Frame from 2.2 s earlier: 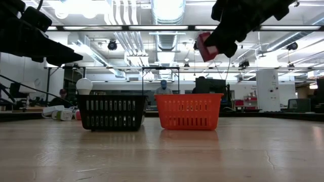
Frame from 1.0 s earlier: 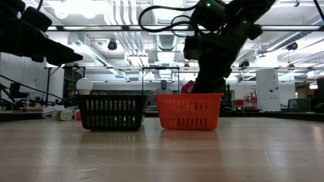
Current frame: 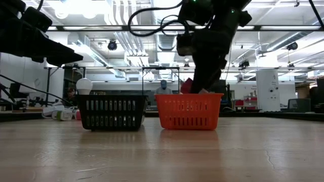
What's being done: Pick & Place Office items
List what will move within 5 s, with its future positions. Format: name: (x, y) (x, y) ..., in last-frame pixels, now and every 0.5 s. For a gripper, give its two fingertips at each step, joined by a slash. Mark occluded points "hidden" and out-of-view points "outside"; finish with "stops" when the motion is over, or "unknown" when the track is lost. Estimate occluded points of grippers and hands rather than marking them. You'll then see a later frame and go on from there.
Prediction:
red and white box: (194, 93) (197, 107) (198, 110) (198, 111) stops
robot's right gripper: (194, 97)/(195, 101) (195, 109)/(197, 112) (195, 109)/(196, 113) (193, 108)/(195, 112) (191, 104)/(193, 108) (189, 66)/(189, 75) (197, 38)/(196, 48) (196, 28)/(194, 38) (178, 26)/(176, 36) (189, 24)/(184, 34) (196, 33)/(195, 38)

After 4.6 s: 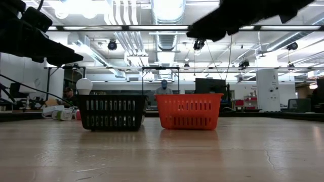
robot's left gripper: (83, 59)/(74, 54) (84, 58)/(74, 53) (84, 58)/(75, 53) (84, 58)/(75, 53) (84, 58)/(75, 53) (83, 51)/(75, 43) (84, 58)/(82, 51) (69, 76)/(79, 71) (54, 96)/(68, 95) (56, 105)/(71, 104) (56, 112)/(71, 111)
robot's right gripper: (192, 30)/(187, 38) (196, 34)/(194, 40) stops

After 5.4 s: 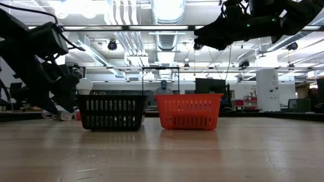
white bottle with green label: (64, 115) (64, 115) (65, 115) (66, 115) (72, 107) (89, 86) (112, 70) (140, 70) (165, 77) (179, 88) (178, 95)
robot's left gripper: (59, 113)/(74, 111) (60, 116)/(73, 115) (62, 116)/(74, 114) (62, 116)/(74, 114) (67, 111)/(79, 109) (87, 88)/(97, 84) (111, 72)/(115, 65) (142, 70)/(142, 63) (170, 77)/(169, 72) (180, 92)/(179, 88) (179, 95)/(179, 93)

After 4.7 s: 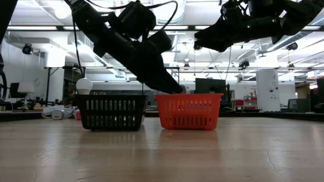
white bottle with green label: (179, 92) (177, 96) (176, 100) (177, 99) (173, 105) stops
robot's left gripper: (181, 93)/(181, 90) (178, 97)/(177, 95) (175, 100)/(174, 98) (176, 98)/(176, 95) (176, 98)/(176, 95) (158, 72)/(164, 69) (100, 91)/(114, 87) (74, 110)/(90, 106) (75, 102)/(90, 102) (77, 105)/(91, 106) (78, 109)/(92, 109)

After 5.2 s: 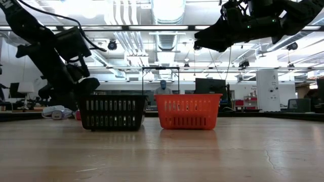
robot's left gripper: (78, 110)/(92, 111) (78, 112)/(91, 112) (81, 112)/(91, 112) (82, 112)/(90, 112) (82, 114)/(90, 114) (95, 109)/(102, 106) (110, 93)/(113, 93) (96, 100)/(96, 105) (94, 101)/(92, 106) (95, 109)/(93, 115) (99, 116)/(96, 122)

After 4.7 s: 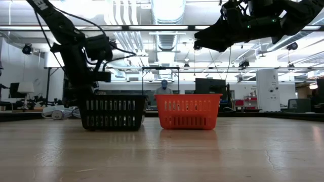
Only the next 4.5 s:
small red container: hidden hidden hidden hidden hidden hidden (159, 55) (184, 81) (191, 92) (191, 95)
robot's left gripper: (97, 113)/(94, 118) (99, 114)/(97, 119) (97, 116)/(95, 120) (97, 117)/(96, 119) (111, 102)/(111, 103) (144, 70)/(145, 69) (167, 54)/(167, 50) (190, 79)/(192, 77) (196, 92)/(199, 91) (194, 95)/(197, 93)

